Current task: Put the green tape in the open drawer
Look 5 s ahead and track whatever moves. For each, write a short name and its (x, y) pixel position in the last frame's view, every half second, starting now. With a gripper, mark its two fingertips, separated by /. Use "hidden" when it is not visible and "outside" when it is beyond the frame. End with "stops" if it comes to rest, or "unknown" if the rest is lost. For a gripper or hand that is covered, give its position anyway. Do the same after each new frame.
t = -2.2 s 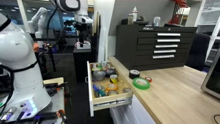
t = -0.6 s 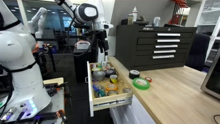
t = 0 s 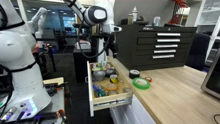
green tape roll: (141, 83) (141, 83) (141, 83) (141, 83) (141, 83) (141, 83) (141, 83) (141, 83) (141, 84) (141, 83) (139, 79)
gripper: (115, 58)/(108, 56) (115, 58)/(108, 56) (121, 60)/(113, 58) (131, 65)/(120, 64) (138, 70)/(126, 69) (142, 74)/(130, 73) (142, 78)/(130, 77) (141, 79)/(130, 78) (141, 83)/(130, 81) (138, 83)/(133, 82) (137, 82)/(134, 82)

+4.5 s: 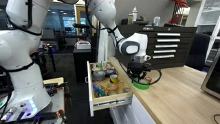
green tape roll: (141, 84) (139, 79) (136, 74) (126, 69) (115, 67) (109, 70) (109, 74) (109, 78) (109, 82) (110, 84) (110, 85)
gripper: (138, 83)/(133, 82) (137, 82)/(134, 82) (135, 75)/(131, 75) (123, 68)/(120, 68) (113, 66)/(111, 65) (107, 68)/(105, 68) (106, 72)/(104, 72) (106, 77)/(105, 76) (107, 81)/(105, 80) (109, 83)/(107, 82) (113, 76)/(107, 74)

